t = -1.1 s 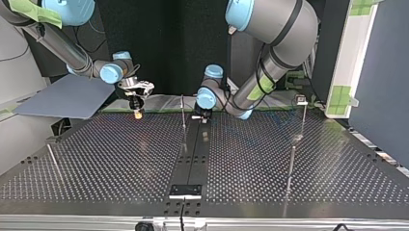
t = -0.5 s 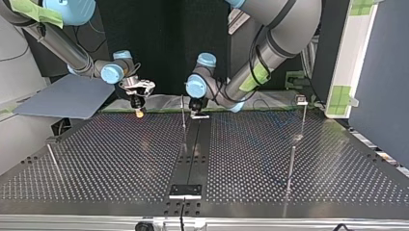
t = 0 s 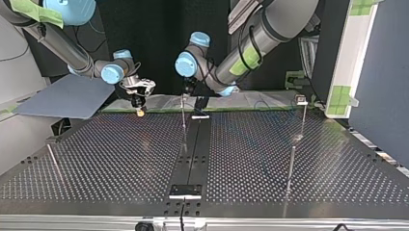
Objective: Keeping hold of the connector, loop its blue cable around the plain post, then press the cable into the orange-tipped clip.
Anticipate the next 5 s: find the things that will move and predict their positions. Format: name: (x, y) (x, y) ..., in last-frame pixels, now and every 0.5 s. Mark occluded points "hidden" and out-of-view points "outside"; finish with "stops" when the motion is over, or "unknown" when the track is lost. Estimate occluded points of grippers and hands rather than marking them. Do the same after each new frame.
small white connector: (186, 96) (187, 90) (187, 91) (190, 91) (195, 91) (195, 91) (196, 93) (195, 94) (190, 95) (186, 95) (186, 95)
robot's left gripper: (187, 97) (189, 88) (188, 90) (191, 89) (198, 89) (197, 90) (198, 91) (200, 93) (192, 97) (188, 93) (188, 93)

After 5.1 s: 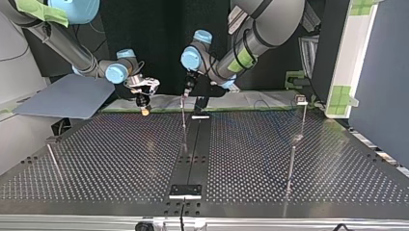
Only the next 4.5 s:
small white connector: (186, 94) (186, 94) (187, 94) (187, 91) (185, 84) (190, 72) (194, 68) stops
robot's left gripper: (188, 93) (188, 92) (189, 92) (189, 89) (185, 83) (190, 71) (194, 66) stops

